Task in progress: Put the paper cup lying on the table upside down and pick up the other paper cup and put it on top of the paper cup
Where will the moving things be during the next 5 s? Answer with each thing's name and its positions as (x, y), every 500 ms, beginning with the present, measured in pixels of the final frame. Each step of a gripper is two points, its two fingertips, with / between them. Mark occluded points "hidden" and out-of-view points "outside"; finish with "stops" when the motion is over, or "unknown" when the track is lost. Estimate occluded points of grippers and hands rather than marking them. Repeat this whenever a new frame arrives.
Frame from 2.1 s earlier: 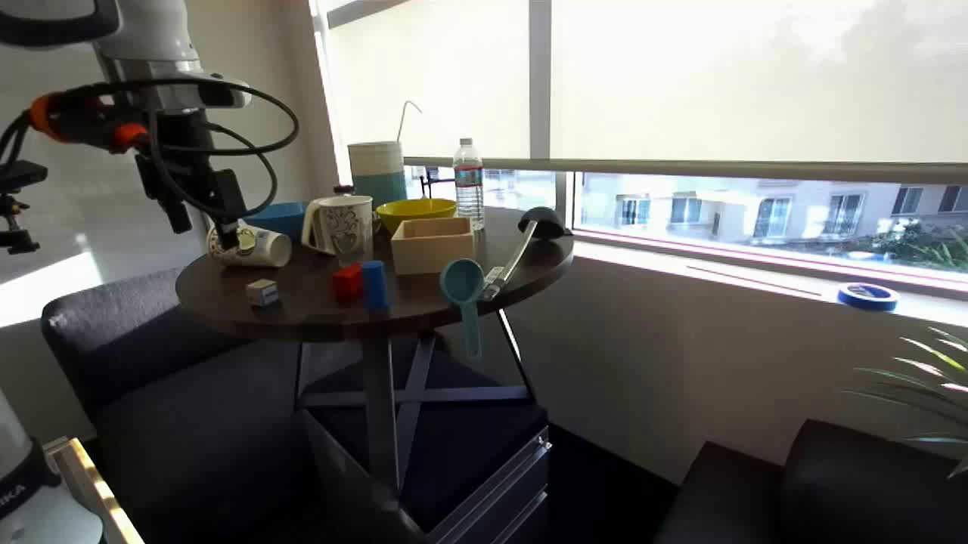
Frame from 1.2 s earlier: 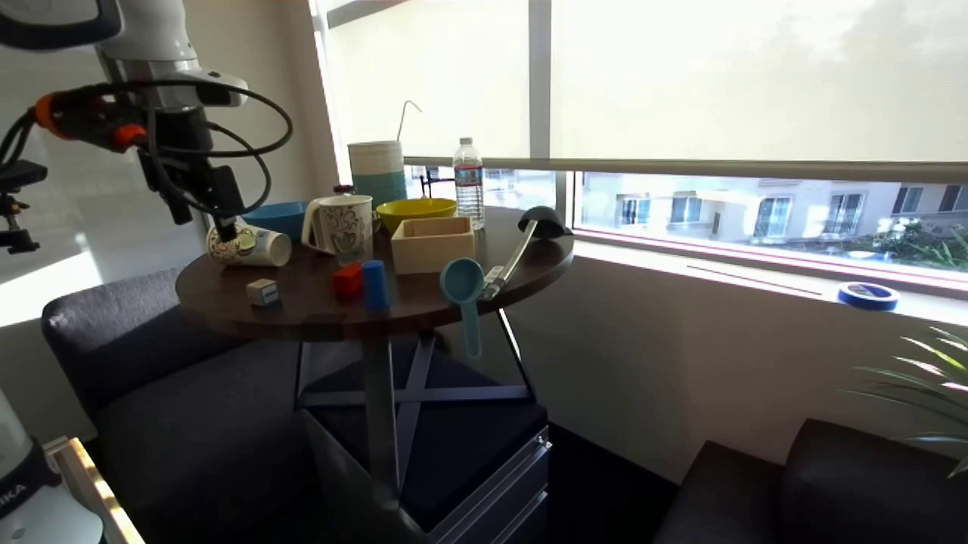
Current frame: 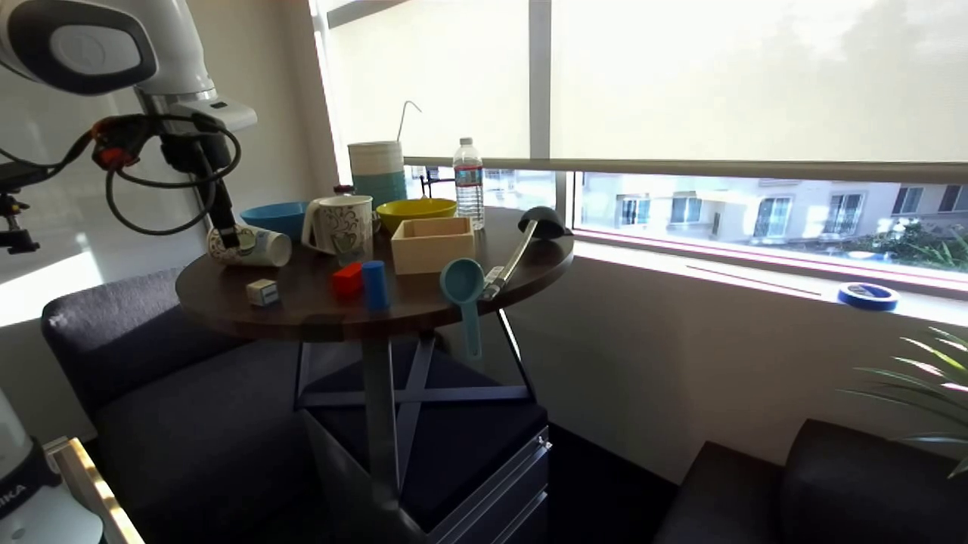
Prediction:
patterned paper cup: (248, 246) (248, 246) (250, 246) (255, 245) (254, 248) (251, 249) (248, 240) (243, 220) (243, 211) stops
gripper: (234, 245)/(227, 224) (250, 240)/(246, 216) (246, 255)/(256, 229) (255, 251)/(273, 223) (263, 262)/(286, 234) (266, 269)/(286, 246) (275, 257)/(287, 240) (273, 217)/(276, 202) (280, 182)/(271, 167) (276, 197)/(260, 184) (279, 202)/(258, 191)

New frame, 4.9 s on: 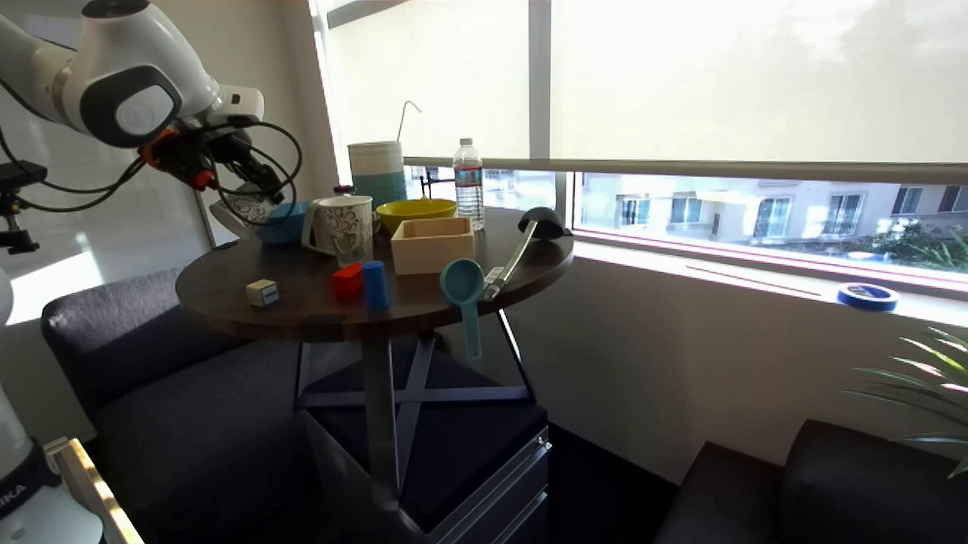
patterned paper cup: (242, 210) (242, 213) (242, 213) (241, 219) (239, 228) (238, 237) stops
gripper: (278, 200)/(258, 188) (279, 205)/(258, 194) (276, 200)/(250, 192) (265, 200)/(237, 193) (269, 196)/(241, 190) (277, 199)/(235, 190) (275, 193)/(232, 184) (260, 161)/(214, 154) (296, 133)/(261, 128) (315, 166)/(294, 163) (322, 195)/(311, 188)

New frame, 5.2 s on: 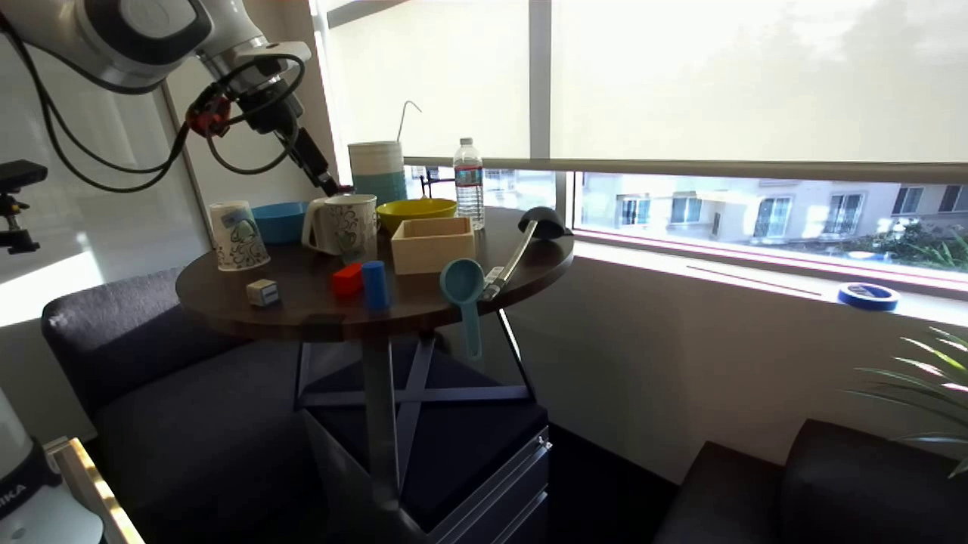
patterned paper cup: (354, 228) (354, 228) (352, 227) (349, 225) (313, 173) (248, 139) (217, 143) (208, 159) (213, 166) stops
gripper: (333, 193)/(321, 185) (349, 212)/(340, 202) (352, 222)/(348, 217) (354, 211)/(354, 211) (320, 158)/(320, 158) (254, 113)/(253, 113) (216, 127)/(215, 126) (223, 142)/(222, 142) (230, 149)/(229, 149) stops

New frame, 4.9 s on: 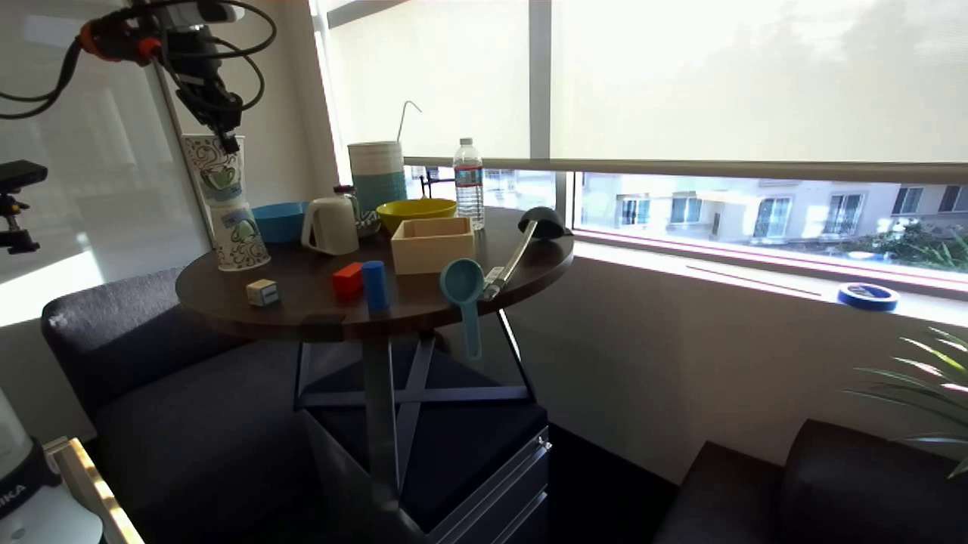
gripper: (234, 152)/(233, 151) (234, 151)/(233, 151) (232, 151)/(231, 151) (233, 151)/(232, 150) (234, 147)/(233, 147) (235, 149)/(234, 148) (238, 151)/(235, 150) (241, 152)/(231, 150) (247, 149)/(221, 144) (244, 110)/(213, 108) (211, 41)/(172, 43)

